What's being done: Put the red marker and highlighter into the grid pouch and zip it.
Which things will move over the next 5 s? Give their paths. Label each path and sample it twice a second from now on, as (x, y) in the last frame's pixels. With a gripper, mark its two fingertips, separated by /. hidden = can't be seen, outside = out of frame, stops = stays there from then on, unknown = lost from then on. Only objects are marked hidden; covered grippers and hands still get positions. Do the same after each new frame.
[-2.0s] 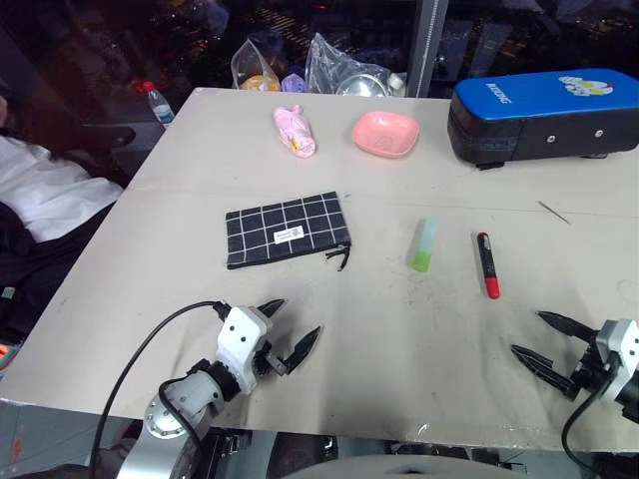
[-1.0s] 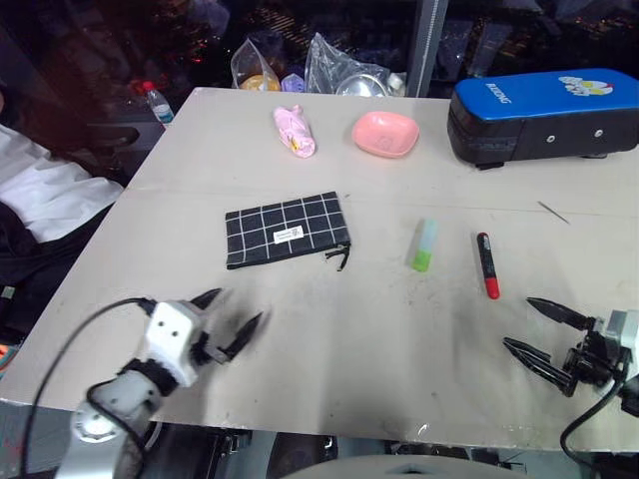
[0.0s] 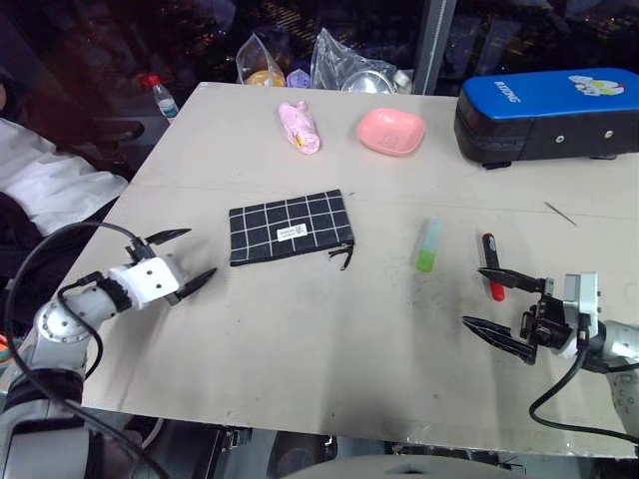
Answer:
black grid pouch: (288, 231) (296, 224) (300, 212) (322, 193) (355, 184) (365, 201) (369, 199) (369, 202) (369, 202) (371, 204) (375, 211)
left gripper: (192, 230)/(218, 267) (243, 211)/(258, 253) (278, 209)/(289, 233) (301, 201)/(305, 208) (329, 193)/(332, 199) (341, 213)/(345, 218) (346, 217)/(350, 222) stops
right gripper: (477, 269)/(462, 318) (478, 263)/(459, 309) (475, 249)/(453, 293) (455, 236)/(428, 273) (425, 212)/(393, 237) (419, 199)/(391, 210) (418, 199)/(410, 203) (424, 198)/(402, 207) (425, 195)/(419, 198) (405, 205)/(399, 210) (379, 222)/(373, 229)

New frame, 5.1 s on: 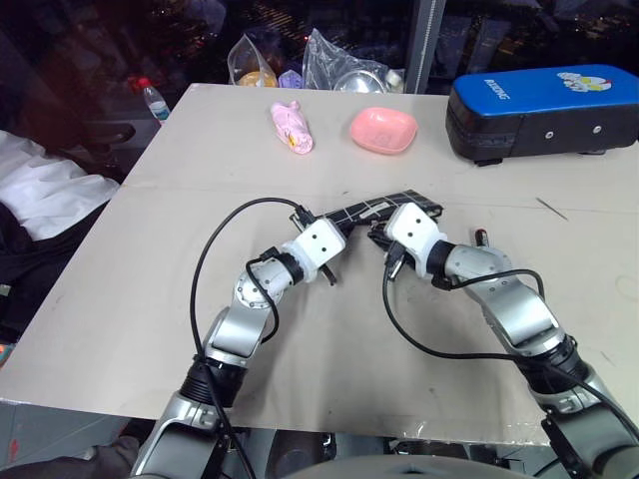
black grid pouch: (375, 213) (376, 211) (373, 203) (369, 193) (368, 193) (366, 196) (365, 197) (366, 198) (368, 202) stops
red and black marker: (488, 265) (488, 265) hidden hidden hidden hidden (490, 264) (485, 246) (436, 206) (405, 209) (385, 211)
left gripper: (350, 219)/(354, 224) (352, 219)/(356, 224) (347, 215)/(351, 221) (343, 212)/(347, 218) (340, 210)/(344, 216) (337, 207)/(341, 213) (335, 205)/(339, 211) (336, 205)/(340, 211) (338, 208)/(342, 214) stops
right gripper: (373, 226)/(367, 234) (359, 222)/(344, 255) (372, 205)/(355, 243) (368, 192)/(356, 217) (399, 198)/(379, 226) (455, 223)/(424, 240) (491, 248)/(461, 256) (490, 243)/(481, 250) (444, 199)/(439, 214) (408, 198)/(407, 212) (387, 198)/(388, 212)

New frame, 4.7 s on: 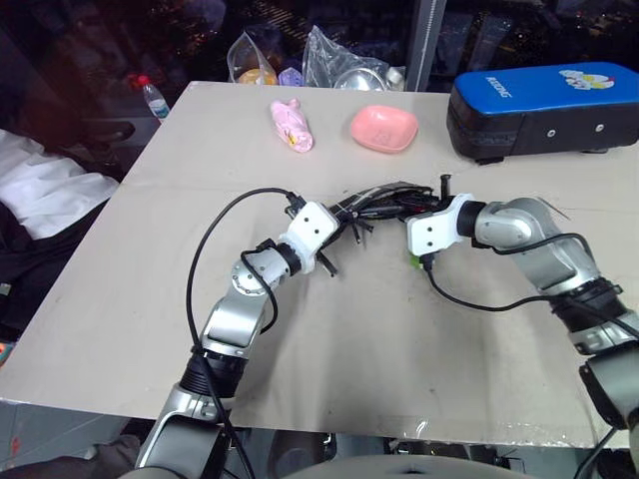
black grid pouch: (373, 206) (369, 202) (373, 211) (374, 210) (374, 209) (374, 209) (374, 207) (374, 207) (377, 207) (388, 210) (385, 211)
red and black marker: (392, 211) (380, 211) (377, 213) hidden hidden hidden hidden hidden hidden hidden hidden
green highlighter: (425, 245) (425, 245) (425, 245) (425, 245) (425, 245) (414, 242) (446, 211) (461, 204) (435, 212) (437, 262) (445, 282)
left gripper: (344, 209)/(348, 215) (339, 210)/(343, 216) (345, 212)/(349, 218) (345, 212)/(349, 218) (345, 212)/(349, 218) (345, 212)/(349, 218) (345, 212)/(349, 218) (345, 212)/(349, 218) (349, 210)/(353, 216) (357, 214)/(361, 220) (354, 213)/(358, 219)
right gripper: (394, 198)/(393, 212) (382, 199)/(384, 213) (379, 203)/(381, 217) (414, 181)/(399, 221) (433, 221)/(401, 246) (420, 241)/(403, 251) (455, 222)/(443, 229) (487, 216)/(472, 231) (467, 213)/(459, 231) (446, 212)/(440, 226) (458, 224)/(457, 259)

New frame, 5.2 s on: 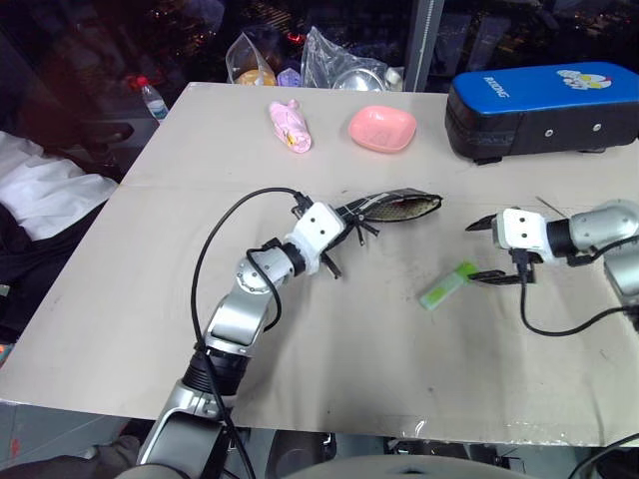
black grid pouch: (382, 211) (373, 209) (367, 206) (375, 208) (378, 206) (378, 205) (384, 207) (388, 208) (391, 208) stops
green highlighter: (448, 285) (451, 282) (459, 264) (414, 214) (407, 204) (390, 207) (398, 207) (399, 203) (404, 203) stops
left gripper: (351, 213)/(355, 219) (343, 213)/(347, 219) (338, 213)/(342, 219) (347, 212)/(351, 218) (351, 211)/(355, 217) (352, 213)/(356, 219) (360, 217)/(363, 223) (361, 215)/(364, 221) (366, 217)/(369, 223) stops
right gripper: (465, 230)/(467, 276) (457, 254)/(463, 283) (460, 255)/(465, 273) (417, 202)/(417, 223) (406, 193)/(407, 213) (384, 197)/(388, 217) (391, 180)/(382, 226) (417, 162)/(402, 215) (406, 200)/(382, 241) (387, 204)/(357, 235) (369, 209)/(363, 219)

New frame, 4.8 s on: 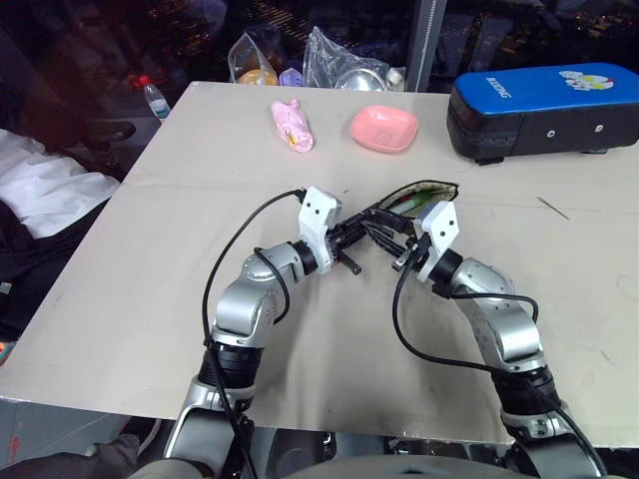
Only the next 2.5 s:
black grid pouch: (393, 209) (393, 209) (393, 205) (392, 201) (381, 207) (365, 223)
left gripper: (368, 218)/(371, 224) (368, 218)/(371, 224) (370, 217)/(373, 223) (372, 217)/(375, 223) (360, 219)/(369, 233) (329, 222)/(364, 253)
right gripper: (369, 211)/(362, 224) (367, 208)/(364, 213) (393, 188)/(389, 192) (433, 167)/(427, 171) (471, 180)/(457, 190) (480, 219)/(448, 245)

